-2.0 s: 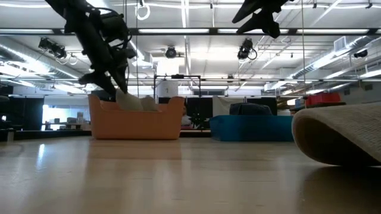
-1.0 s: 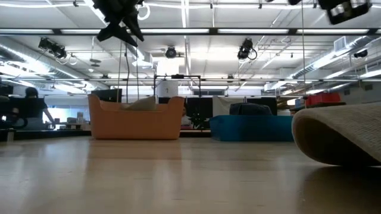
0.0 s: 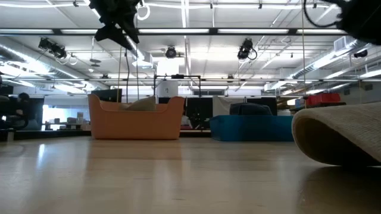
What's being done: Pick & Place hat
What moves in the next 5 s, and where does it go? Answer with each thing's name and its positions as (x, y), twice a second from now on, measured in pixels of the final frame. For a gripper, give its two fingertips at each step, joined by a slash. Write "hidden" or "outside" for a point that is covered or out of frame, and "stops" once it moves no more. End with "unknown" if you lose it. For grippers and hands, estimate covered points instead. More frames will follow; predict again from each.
tan baseball cap: (344, 134) (361, 136) (356, 136) (350, 132) (344, 128) (287, 90) (215, 36) (212, 14) (211, 21) (198, 44) (159, 58)
robot's left gripper: (131, 49)/(138, 43) (127, 52)/(134, 45) (128, 51)/(135, 45) (130, 50)/(138, 43) (135, 48)/(142, 41) (149, 25)/(156, 12) (162, 12)/(165, 1) (176, 16)/outside (188, 13)/(189, 1) (182, 20)/(182, 20) (147, 36)/(148, 36)
robot's right gripper: outside outside outside outside outside (282, 53)/(282, 53) (230, 0)/(230, 1) outside outside (225, 11)/(227, 20) (227, 7)/(230, 20)

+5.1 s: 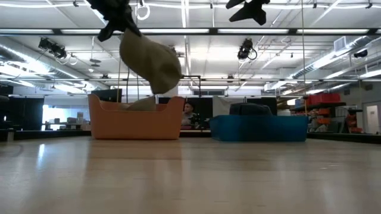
tan baseball cap: (151, 61) (146, 89) (141, 99) (141, 98) (142, 97) (142, 97) (141, 98) (138, 100) (134, 102) (135, 101) (140, 98)
robot's left gripper: (141, 37)/(142, 36) (139, 68)/(140, 68) (132, 90)/(135, 87) (130, 81)/(136, 73) (115, 78)/(122, 70) (135, 60)/(139, 53) (138, 89)/(138, 89) (128, 97)/(128, 97) (121, 83)/(121, 83) (106, 106)/(107, 106) (126, 103)/(126, 103)

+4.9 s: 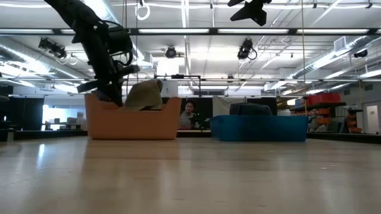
robot's left gripper: (120, 106)/(120, 106) (131, 88)/(131, 88) (156, 27)/(156, 27) outside outside outside outside (88, 12)/(88, 12) (92, 16)/(92, 15) (99, 22)/(98, 21) (105, 32)/(105, 32)
robot's right gripper: (230, 6)/(232, 20) (230, 6)/(232, 20) outside/(233, 10) outside outside outside outside outside outside (312, 22)/(312, 22) (303, 39)/(302, 40)

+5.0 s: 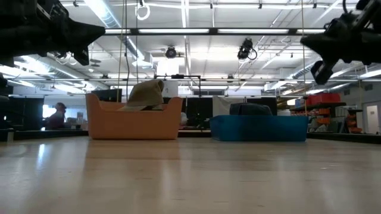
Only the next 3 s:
robot's right gripper: (303, 39)/(302, 40) (296, 53)/(295, 54) stops

